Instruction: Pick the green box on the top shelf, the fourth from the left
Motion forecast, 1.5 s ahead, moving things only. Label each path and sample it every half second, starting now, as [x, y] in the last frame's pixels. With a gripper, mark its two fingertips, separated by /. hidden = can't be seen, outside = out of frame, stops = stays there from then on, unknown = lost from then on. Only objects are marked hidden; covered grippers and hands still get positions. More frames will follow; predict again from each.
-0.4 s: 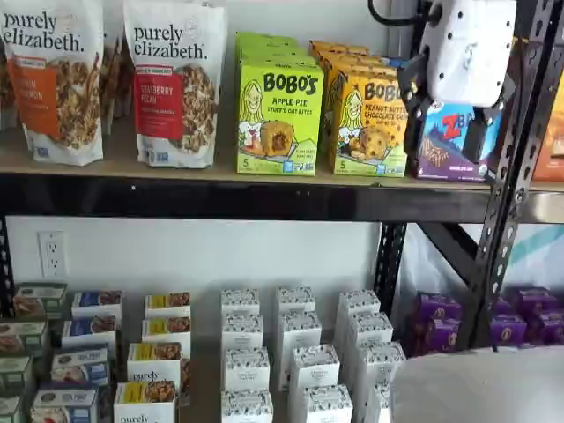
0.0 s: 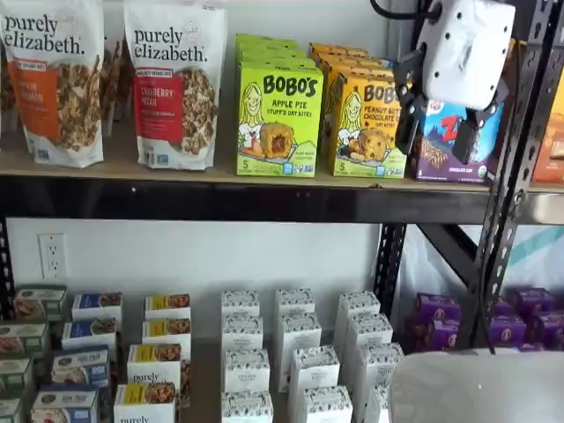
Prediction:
robot gripper: [404, 154]/[461, 162] [396, 148]/[450, 157] [369, 136]/[424, 142] [339, 115]/[393, 122]

